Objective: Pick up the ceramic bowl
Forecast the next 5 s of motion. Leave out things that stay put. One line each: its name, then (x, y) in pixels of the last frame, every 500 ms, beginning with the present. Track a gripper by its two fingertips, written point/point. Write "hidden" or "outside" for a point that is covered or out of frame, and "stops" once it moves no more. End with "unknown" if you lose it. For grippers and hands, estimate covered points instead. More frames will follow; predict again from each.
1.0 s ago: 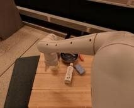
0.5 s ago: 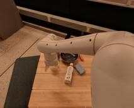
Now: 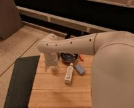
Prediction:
robot's right gripper: (47, 71)/(60, 70) (47, 71)/(60, 70) (47, 71)/(60, 69) (70, 60)/(84, 62) (81, 54)/(95, 56) (85, 52)/(99, 52) (85, 51)/(99, 51) (84, 45)/(97, 45) (77, 48)/(88, 46) (74, 52)/(84, 50) (74, 56)/(83, 55)

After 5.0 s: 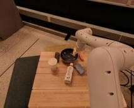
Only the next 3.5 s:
black ceramic bowl: (69, 55) (69, 55) (69, 55) (69, 55) (69, 56) (70, 57) (71, 51) (72, 47)
robot's right gripper: (74, 56)/(83, 55) (72, 59)/(81, 58) (74, 60)/(83, 59) (74, 60)/(83, 59) (75, 60)/(80, 59) (79, 56)/(80, 56) (81, 46)/(82, 46) (78, 42)/(78, 42)

